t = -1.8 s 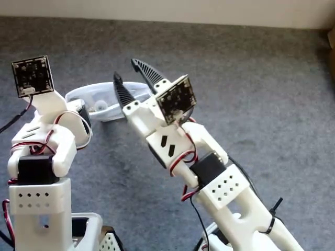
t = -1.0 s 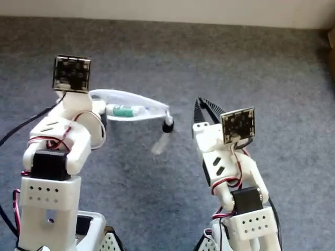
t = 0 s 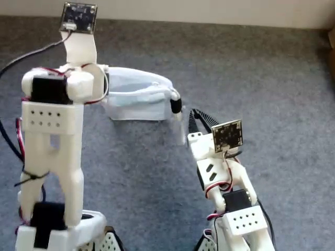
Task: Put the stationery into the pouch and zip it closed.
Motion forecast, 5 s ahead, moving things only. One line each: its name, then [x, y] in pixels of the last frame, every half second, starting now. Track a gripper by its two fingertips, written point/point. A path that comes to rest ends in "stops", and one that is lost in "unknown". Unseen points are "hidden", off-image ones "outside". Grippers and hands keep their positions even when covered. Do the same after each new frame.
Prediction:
white mesh zipper pouch: [135, 94] [136, 89] [138, 94] [138, 104] [138, 108] [138, 109] [138, 110] [143, 112] [156, 114] [186, 116] [216, 119]
green and white glue stick: [140, 98] [141, 94] [135, 96] [137, 107] [137, 112] [137, 113] [137, 113] [142, 114] [154, 115] [185, 123] [216, 124]
left gripper: [95, 79]/[98, 81] [98, 76]/[102, 77] [98, 83]/[102, 84] [101, 96]/[105, 97] [103, 102]/[106, 103] [103, 102]/[106, 104] [103, 103]/[106, 105] [110, 99]/[114, 101] [129, 88]/[132, 90] [176, 86]/[180, 89] [224, 99]/[230, 108]
right gripper: [192, 109]/[195, 109] [192, 109]/[195, 109] [190, 116]/[217, 110] [178, 119]/[204, 109] [173, 122]/[192, 112] [172, 124]/[183, 118] [173, 127]/[183, 121] [176, 137]/[185, 131] [181, 155]/[186, 150] stops

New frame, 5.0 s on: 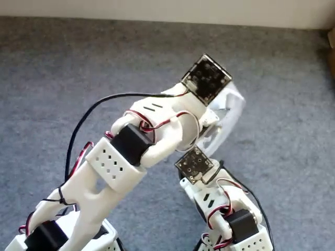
white mesh zipper pouch: [216, 119] [232, 133] [232, 133] [239, 126] [246, 121] [248, 121] [242, 124] [238, 132] [235, 140] [235, 143] [234, 145]
green and white glue stick: [216, 124] [229, 131] [230, 131] [237, 123] [244, 122] [247, 123] [241, 126] [235, 128] [230, 132] [229, 135] [231, 140]
left gripper: [224, 99]/[230, 108] [213, 88]/[233, 105] [168, 74]/[191, 91] [134, 93]/[157, 107] [149, 117]/[171, 133] [174, 128]/[197, 145] [183, 132]/[205, 149] [188, 134]/[211, 154] [195, 143]/[214, 164] [198, 148]/[215, 169] [200, 150]/[214, 166]
right gripper: [180, 157]/[186, 152] [181, 157]/[187, 152] [185, 155]/[192, 150] [205, 143]/[217, 140] [220, 137]/[233, 135] [226, 137]/[239, 135] [216, 143]/[228, 140] [215, 152]/[227, 149] [212, 163]/[224, 159] [212, 168]/[224, 164] [210, 171]/[222, 166]

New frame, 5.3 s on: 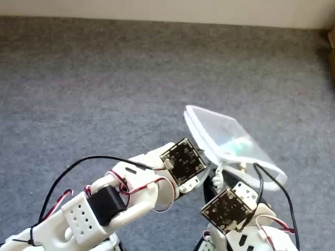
white mesh zipper pouch: [231, 147] [233, 145] [238, 145] [226, 129] [203, 127] [200, 132] [200, 140] [199, 146] [198, 141] [198, 136] [194, 133]
green and white glue stick: [233, 146] [234, 145] [246, 140] [234, 125] [204, 124] [199, 131] [200, 139] [199, 144] [197, 139] hidden [194, 133]
left gripper: [204, 151]/[210, 162] [206, 152]/[208, 158] [170, 136]/[191, 154] [154, 131]/[177, 148] [145, 127]/[168, 147] [145, 131]/[167, 155] [151, 139]/[171, 166] [160, 146]/[174, 174] [164, 149]/[170, 169] [166, 152]/[173, 163] [167, 150]/[174, 159]
right gripper: [208, 175]/[219, 168] [206, 170]/[216, 164] [218, 139]/[228, 136] [192, 125]/[202, 119] [171, 144]/[179, 138] [172, 158]/[180, 152] [177, 169]/[185, 163] [180, 175]/[187, 168] [183, 171]/[191, 164] [197, 156]/[205, 150] [220, 134]/[229, 129]

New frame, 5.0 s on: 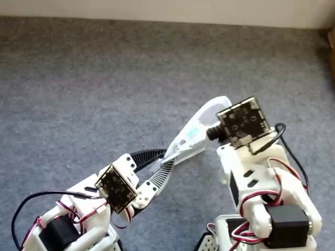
white mesh zipper pouch: [194, 133] [194, 133] [194, 138] [193, 134] [192, 135] [192, 135] [193, 138] [182, 140] [180, 140] stops
green and white glue stick: [194, 133] [194, 132] [194, 136] [188, 136] [189, 137] [191, 138] [195, 136] hidden hidden hidden hidden
left gripper: [167, 150]/[174, 159] [167, 150]/[175, 158] [165, 150]/[180, 161] [170, 140]/[185, 150] [171, 141]/[182, 150] [173, 143]/[181, 152] [174, 145]/[182, 154] [159, 142]/[167, 150] [156, 144]/[165, 150] stops
right gripper: [220, 134]/[229, 129] [223, 129]/[232, 124] [218, 140]/[228, 132] [209, 146]/[219, 138] [215, 138]/[224, 131] [226, 125]/[234, 120] [250, 116]/[258, 113] [278, 108]/[284, 107] [277, 110]/[283, 109] [240, 126]/[255, 116] [189, 148]/[216, 125]

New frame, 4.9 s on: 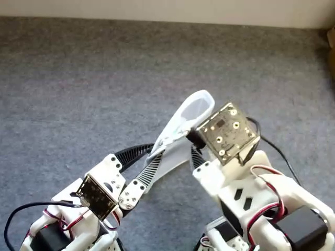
white mesh zipper pouch: [179, 140] [179, 140] [179, 140] [178, 140] [178, 140] [178, 140] [180, 139] [184, 137] [179, 137] [170, 139] [163, 141]
left gripper: [155, 144]/[164, 150] [155, 144]/[164, 150] [155, 144]/[164, 150] [154, 144]/[164, 151] [154, 144]/[164, 151] [154, 144]/[164, 150] [154, 143]/[168, 153] [155, 141]/[175, 155] [154, 140]/[172, 150] [149, 139]/[165, 145] [143, 138]/[158, 142]
right gripper: [192, 146]/[219, 123] [177, 155]/[207, 133] [182, 142]/[207, 125] [186, 136]/[206, 121] [185, 138]/[201, 126] [182, 140]/[195, 130] [181, 143]/[192, 133] [183, 147]/[194, 135] [185, 141]/[196, 129] [196, 125]/[205, 112] [213, 112]/[220, 102]

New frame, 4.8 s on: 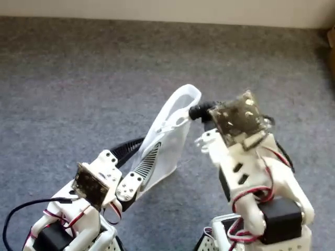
white mesh zipper pouch: [164, 141] [161, 142] [158, 143] [156, 142] [155, 142] [155, 142] [155, 142] [154, 143] [153, 145] [151, 146] [149, 148]
left gripper: [146, 138]/[160, 142] [140, 139]/[155, 143] [135, 140]/[151, 143] [132, 139]/[149, 142] [131, 139]/[148, 141] [131, 139]/[148, 141] [131, 139]/[148, 141] [130, 138]/[149, 143] [129, 138]/[150, 145] [128, 137]/[149, 145] [128, 136]/[146, 140]
right gripper: [203, 115]/[210, 102] [229, 109]/[236, 101] [249, 105]/[257, 102] [243, 115]/[261, 111] [201, 142]/[225, 126] [166, 152]/[190, 129] [153, 143]/[172, 122] [149, 141]/[164, 123] [150, 143]/[163, 128] [155, 138]/[166, 125] [164, 123]/[175, 109]

